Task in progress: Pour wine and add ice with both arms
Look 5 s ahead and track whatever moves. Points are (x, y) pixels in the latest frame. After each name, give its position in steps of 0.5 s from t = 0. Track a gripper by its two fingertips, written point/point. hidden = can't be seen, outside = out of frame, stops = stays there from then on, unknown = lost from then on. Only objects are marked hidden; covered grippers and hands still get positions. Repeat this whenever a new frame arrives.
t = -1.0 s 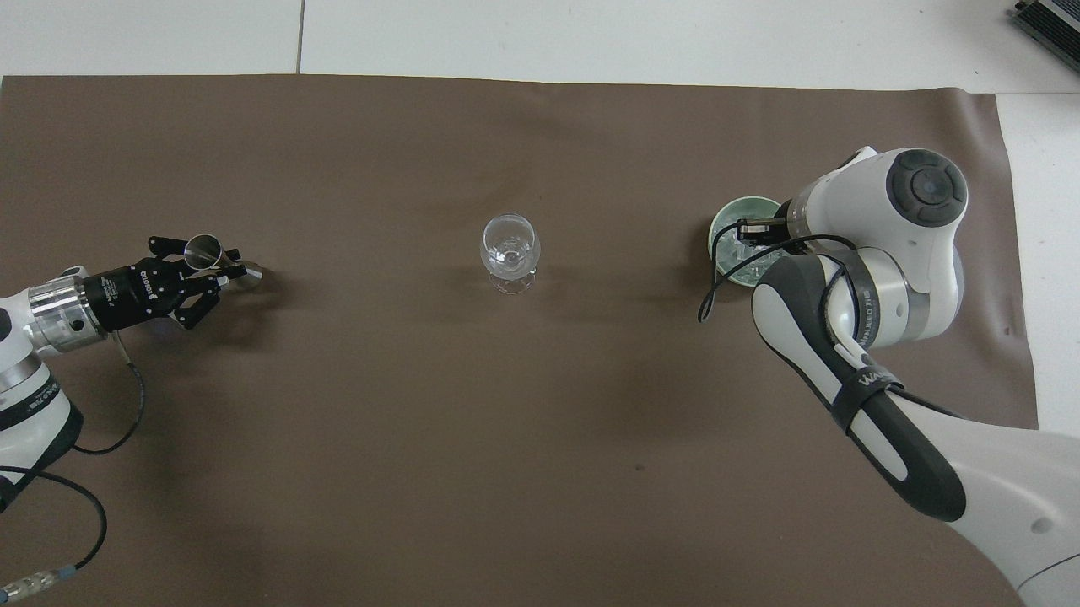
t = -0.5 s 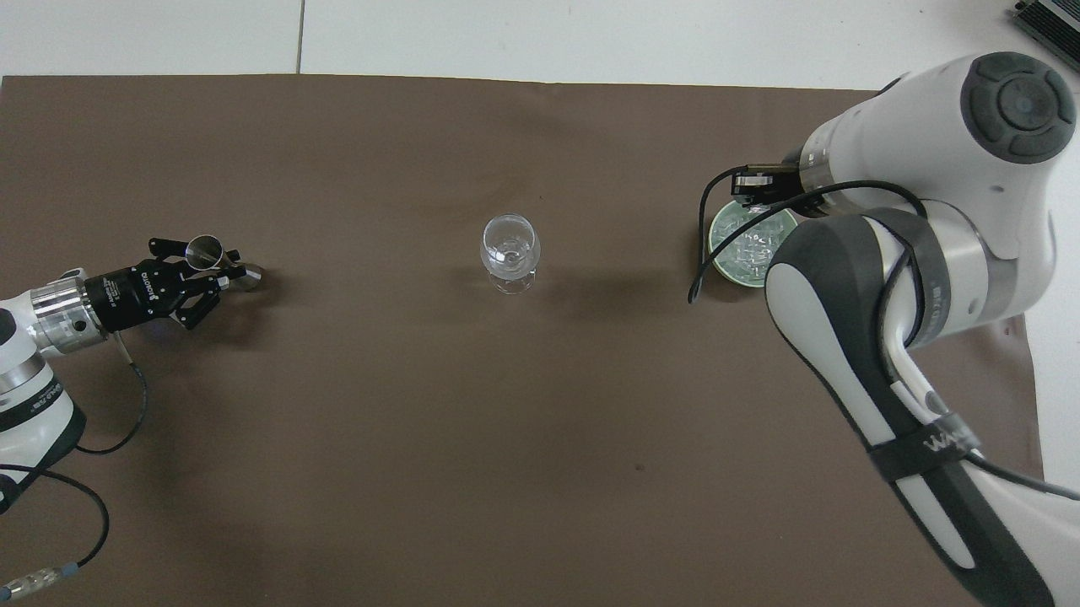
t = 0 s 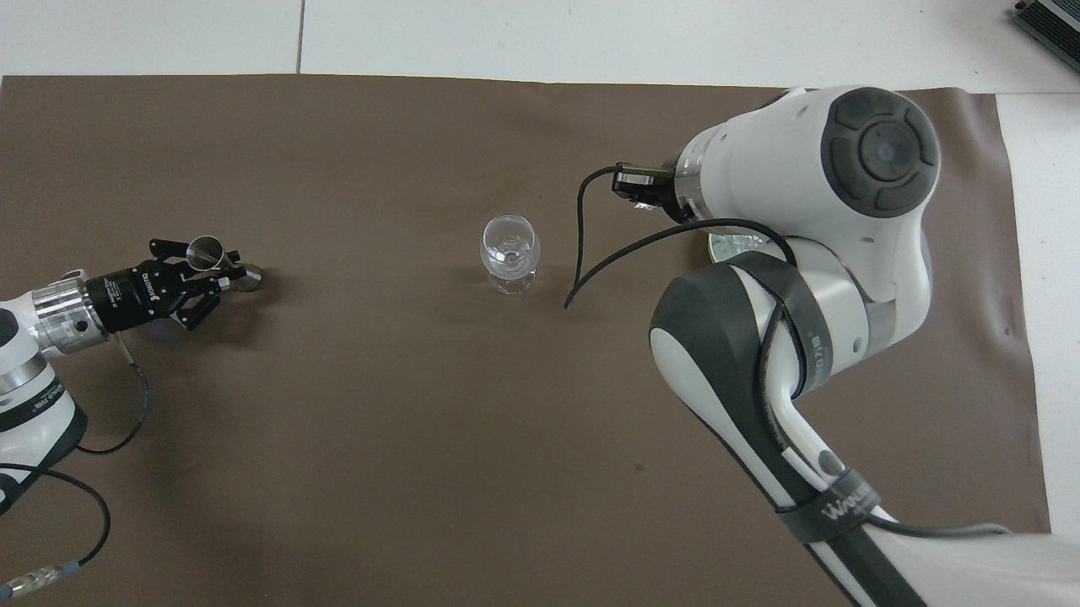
robot's left gripper: (237, 255)/(243, 267) (226, 243)/(244, 284) (194, 245)/(214, 300) (133, 219)/(144, 285) (93, 197)/(91, 268) (65, 166)/(46, 239) (46, 162)/outside (53, 186)/outside (92, 223)/outside (106, 250)/(12, 249) (110, 272)/(15, 266)
robot's right gripper: (654, 196)/(635, 193) (577, 194)/(558, 187) (541, 184)/(524, 174) (513, 205)/(496, 195) (519, 232)/(503, 223) (524, 231)/(507, 222) (523, 231)/(506, 222) (517, 224)/(501, 215) (518, 230)/(502, 221) stops

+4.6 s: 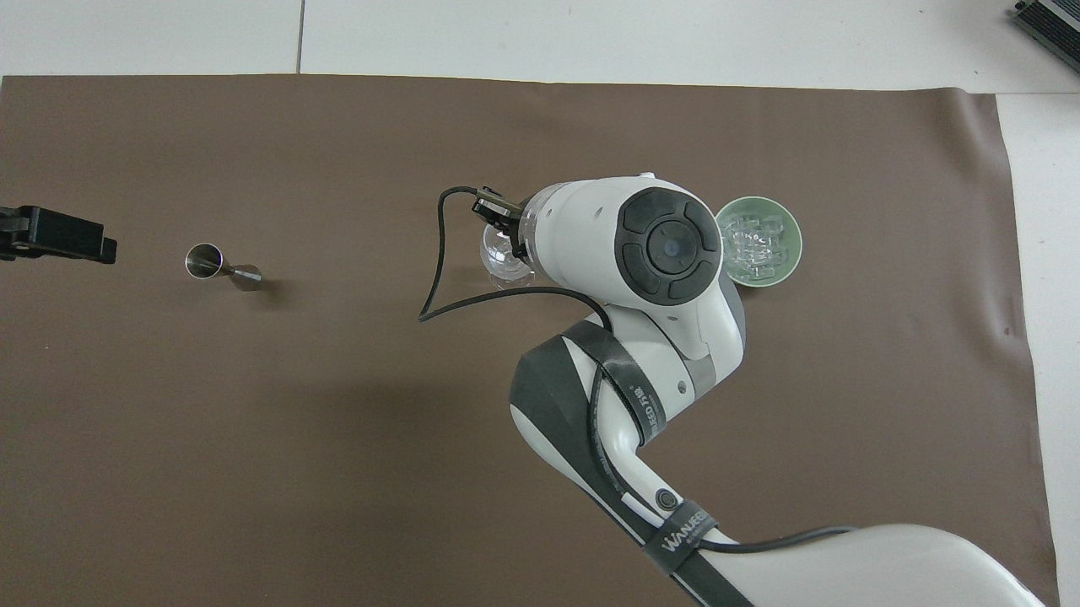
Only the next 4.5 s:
robot's left gripper: (106, 251)/(13, 250) (113, 274)/(19, 264) (105, 273)/(10, 264) (107, 274)/(14, 265) (114, 280)/(20, 268) (108, 281)/(14, 270) (94, 281)/outside (89, 281)/outside stops
robot's right gripper: (519, 231)/(501, 221) (521, 234)/(498, 220) (570, 239)/(544, 228) (765, 232)/(724, 228) (978, 290)/(887, 288) (1025, 313)/(933, 316) (1025, 314)/(933, 317) (1047, 316)/(955, 315) (1075, 318)/(984, 317) (1069, 317)/(978, 316)

